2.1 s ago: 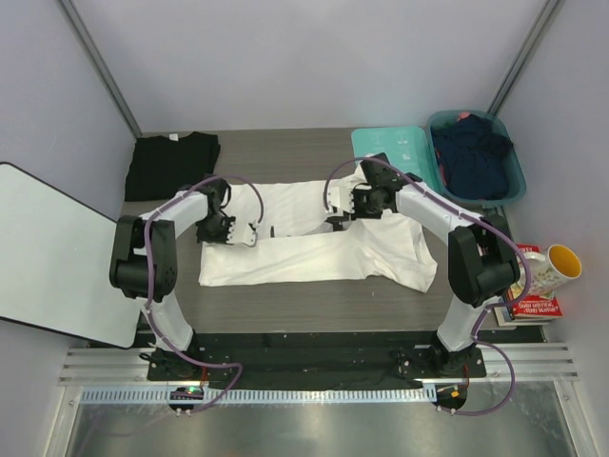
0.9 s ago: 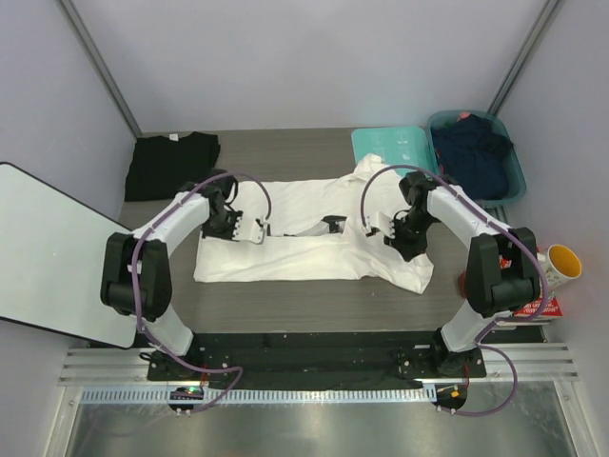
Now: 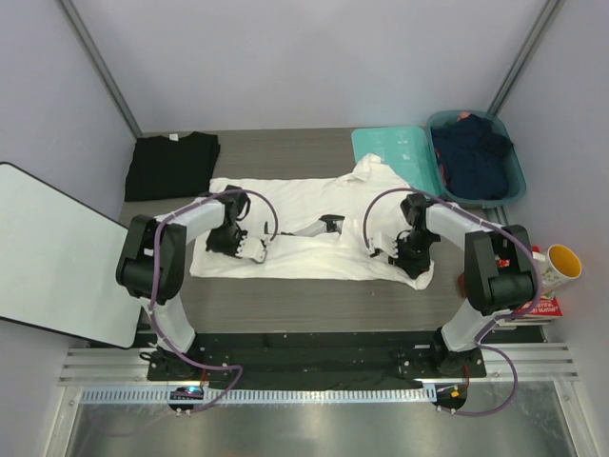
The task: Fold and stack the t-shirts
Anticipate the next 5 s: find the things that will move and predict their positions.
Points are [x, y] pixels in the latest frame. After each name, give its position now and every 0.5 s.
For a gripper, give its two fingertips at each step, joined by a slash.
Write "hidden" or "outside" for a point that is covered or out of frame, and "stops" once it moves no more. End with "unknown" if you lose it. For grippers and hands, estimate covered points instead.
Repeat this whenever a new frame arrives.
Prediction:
robot's left gripper: [216, 252]/[216, 252] [214, 250]/[214, 250] [220, 240]/[218, 246] [223, 243]/[223, 243] [224, 242]/[224, 242] [221, 240]/[221, 240] [224, 221]/[222, 234] [223, 255]/[216, 274] [221, 267]/[207, 296] [219, 262]/[213, 275] [220, 267]/[220, 267]
robot's right gripper: [413, 277]/[413, 277] [419, 276]/[419, 276] [421, 263]/[420, 258] [401, 232]/[401, 232] [398, 222]/[398, 222] [405, 207]/[405, 207] [408, 202]/[410, 197] [404, 269]/[403, 254] [403, 279]/[399, 261] [398, 270]/[396, 254] [398, 262]/[398, 262]

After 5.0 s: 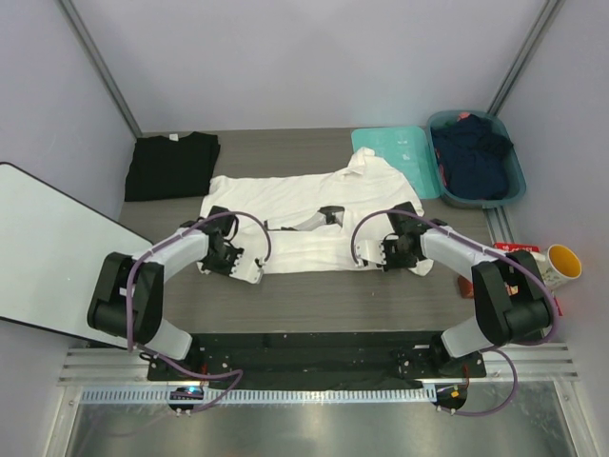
white t-shirt: [317, 221] [321, 244] [321, 254] stops
robot's left gripper: [220, 266]/[220, 266] [214, 295]/[214, 295] [221, 276]/[203, 305] [226, 206]/[225, 235] [214, 181]/[217, 210] [211, 174]/[213, 201] [212, 190]/[210, 214] [212, 196]/[210, 214] [214, 208]/[214, 208] stops
robot's right gripper: [398, 263]/[398, 262] [408, 286]/[408, 286] [412, 292]/[408, 281] [390, 200]/[396, 194] [386, 163]/[394, 161] [377, 162]/[383, 160] [373, 157]/[379, 156] [371, 164]/[377, 162] [370, 165]/[377, 163] [370, 179]/[376, 177] [374, 177]/[374, 177]

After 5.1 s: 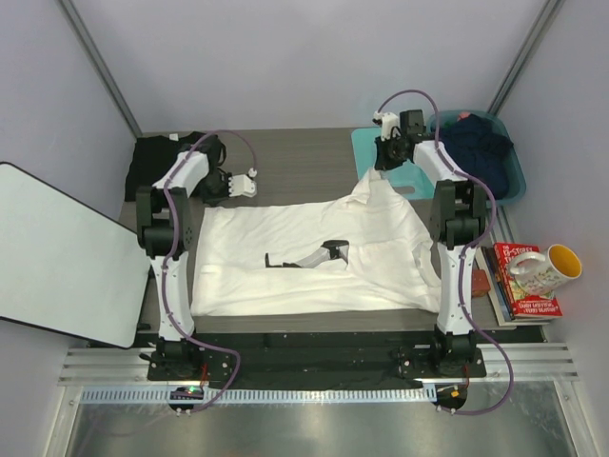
white t-shirt: [321, 253] [322, 248] [323, 247] [323, 247] [323, 247] [323, 246] [322, 246] [321, 250] [320, 259] [320, 265] [320, 267]
robot's left gripper: [216, 206]/[216, 206] [213, 185]/[213, 185] [215, 188]/[217, 206] [216, 194]/[217, 210] [214, 211]/[214, 211] [216, 208]/[216, 208] [213, 194]/[213, 194] [205, 214]/[205, 214] [207, 218]/[207, 218] [201, 237]/[201, 237] [203, 246]/[203, 246]
robot's right gripper: [376, 168]/[376, 168] [373, 156]/[373, 156] [374, 161]/[374, 161] [374, 163]/[374, 163] [373, 162]/[373, 162] [373, 165]/[373, 165] [376, 167]/[376, 167] [390, 196]/[390, 196] [404, 235]/[404, 235] [414, 250]/[414, 250] [417, 252]/[417, 252]

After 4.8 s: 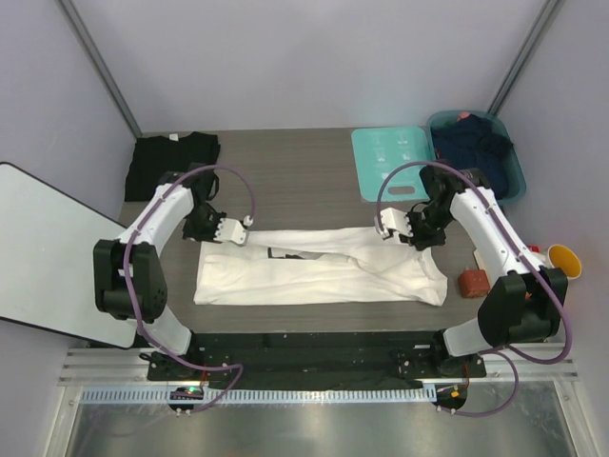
white t-shirt: [320, 267] [320, 267] [320, 266] [321, 265] [321, 265] [321, 265] [321, 265] [320, 264] [315, 248] [312, 234] [312, 234]
robot's left gripper: [201, 241]/[201, 241] [205, 252]/[205, 252] [204, 261]/[204, 261] [210, 261]/[202, 277] [212, 219]/[210, 232] [221, 234]/[221, 234] [221, 240]/[221, 240] [219, 237]/[219, 237] [211, 223]/[211, 223] [213, 209]/[215, 220] [221, 204]/[223, 233]
robot's right gripper: [417, 248]/[417, 248] [418, 253]/[418, 253] [421, 258]/[421, 258] [427, 276]/[422, 268] [408, 245]/[407, 237] [406, 221]/[406, 217] [410, 221]/[410, 218] [407, 228]/[407, 225] [410, 215]/[411, 213] [400, 199]/[402, 192] [365, 235]/[366, 224]

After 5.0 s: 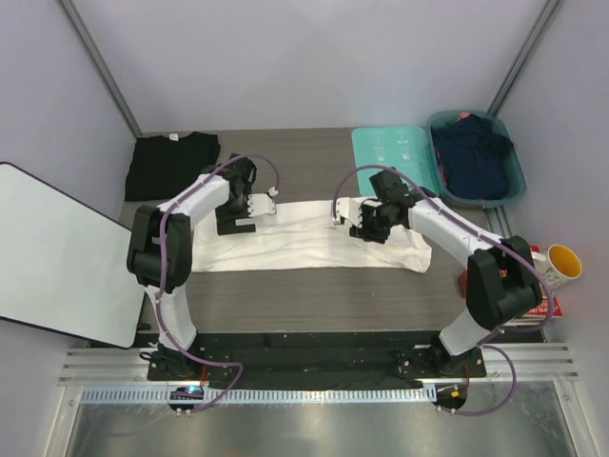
robot's left gripper: [221, 205]/[224, 233] [223, 203]/[228, 231] [224, 203]/[229, 231] [225, 202]/[230, 230] [225, 202]/[230, 230] [225, 202]/[230, 231] [223, 195]/[227, 224] [211, 209]/[211, 210] [212, 209]/[212, 209] stops
robot's right gripper: [366, 239]/[366, 228] [356, 237]/[358, 227] [352, 242]/[353, 232] [354, 240]/[354, 240] [348, 235]/[348, 234] [356, 251]/[355, 244] [382, 214]/[383, 212] [394, 209]/[394, 208] [396, 178]/[399, 174] [410, 181]/[415, 180] [403, 192]/[408, 191]

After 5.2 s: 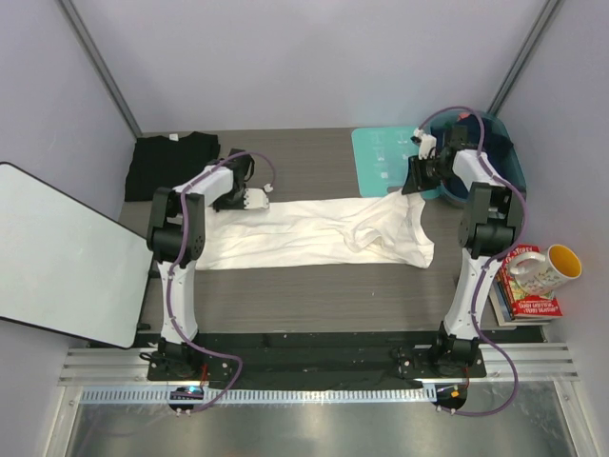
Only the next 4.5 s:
robot's left gripper: [217, 208]/[217, 209] [216, 209]/[216, 209] [214, 210]/[214, 210] [213, 210]/[213, 210] [213, 210]/[213, 210] [213, 210]/[213, 210] [213, 210]/[213, 210] [213, 210]/[213, 210] [213, 211]/[213, 211] [214, 199]/[216, 226]
robot's right gripper: [403, 193]/[407, 192] [405, 197]/[405, 197] [409, 199]/[409, 199] [415, 204]/[415, 204] [415, 208]/[421, 204] [416, 173]/[416, 173] [408, 190]/[408, 190] [413, 198]/[413, 198] [418, 197]/[419, 197] [407, 189]/[412, 181]

